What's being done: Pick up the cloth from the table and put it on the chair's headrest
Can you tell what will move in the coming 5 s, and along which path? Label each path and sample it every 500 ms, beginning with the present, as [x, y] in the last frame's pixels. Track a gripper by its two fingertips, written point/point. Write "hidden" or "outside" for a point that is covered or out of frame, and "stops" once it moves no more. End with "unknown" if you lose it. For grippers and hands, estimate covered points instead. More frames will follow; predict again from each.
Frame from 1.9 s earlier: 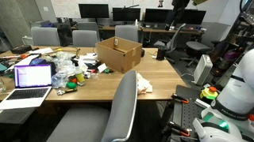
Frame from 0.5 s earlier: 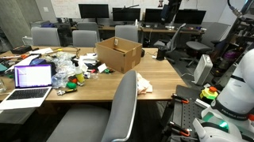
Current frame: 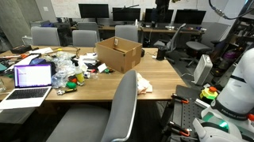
gripper: [161, 22]/[154, 27] [153, 27]/[146, 31] [145, 36]/[138, 39] [142, 45]/[134, 47] [142, 54]/[134, 56] [141, 56]/[133, 58] [134, 59]/[127, 61] [135, 66]/[128, 68] [135, 70]/[128, 71] [137, 74]/[130, 75] [137, 76]/[129, 77]

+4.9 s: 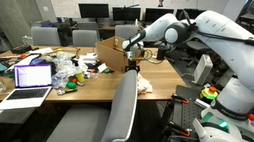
peach printed cloth: [139, 84] [139, 84] [139, 84] [139, 84] [139, 84] [138, 83] [136, 80] [135, 76] [139, 72] [144, 67] [152, 65]
gripper: [137, 76]/[129, 77] [137, 79]/[129, 80] [142, 84]/[134, 85] [141, 84]/[133, 85] [139, 85]/[134, 85] [136, 85]/[136, 85] [134, 76]/[134, 76] [135, 67]/[135, 67] [138, 61]/[138, 61] [144, 58]/[144, 58] [153, 55]/[152, 55]

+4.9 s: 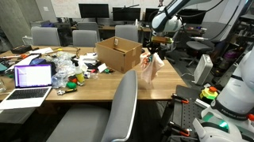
peach printed cloth: [151, 66] [156, 56] [156, 43] [154, 37] [150, 35] [146, 33] [143, 36] [142, 40] [138, 45] [135, 49] [134, 54]
gripper: [152, 56]/[151, 56] [158, 46]/[157, 46] [158, 30]/[157, 30] [156, 22]/[155, 22] [153, 15]/[152, 15] [148, 16]/[148, 16] [145, 18]/[145, 19] [144, 21]/[144, 22] [141, 23]/[141, 24] [137, 28]/[137, 29] [136, 34]/[136, 35]

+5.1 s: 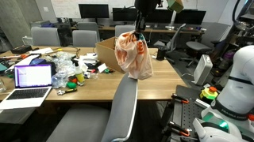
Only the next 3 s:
peach printed cloth: [134, 55] [133, 56] [133, 59] [129, 75] [125, 82] stops
gripper: [136, 35]/[136, 35] [136, 37]/[136, 38] [136, 37]/[136, 37] [136, 33]/[136, 39] [136, 26]/[138, 41] [144, 23]/[144, 37] [154, 23]/[151, 33]

